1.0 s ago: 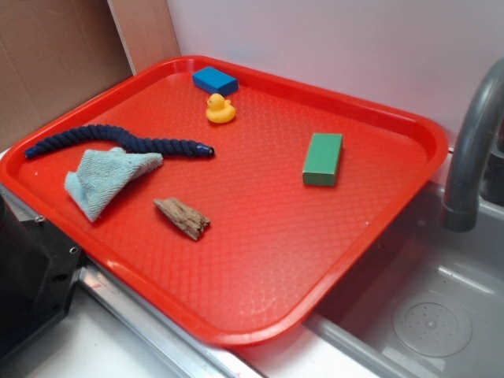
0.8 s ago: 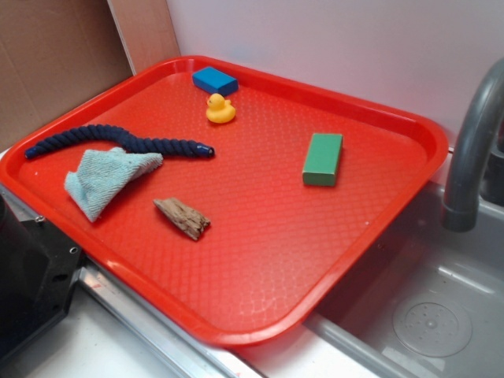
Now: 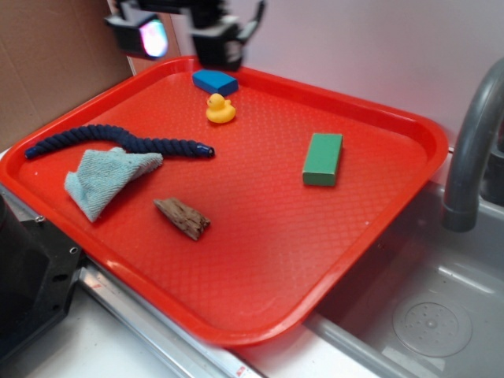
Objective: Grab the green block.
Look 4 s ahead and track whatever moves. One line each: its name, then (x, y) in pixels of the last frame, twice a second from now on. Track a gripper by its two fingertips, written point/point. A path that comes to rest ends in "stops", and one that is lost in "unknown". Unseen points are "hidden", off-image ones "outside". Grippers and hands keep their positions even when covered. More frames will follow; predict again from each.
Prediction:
green block: (323, 159) (323, 159) (346, 154) (343, 157) (264, 176) stops
black robot gripper: (148, 55)/(214, 66) (225, 117)/(296, 121) (287, 144)/(358, 151) (282, 142)/(352, 148) (197, 128)/(262, 137) (220, 109)/(285, 119) (227, 131)/(280, 155) (233, 154)/(275, 191) (237, 168)/(272, 213)

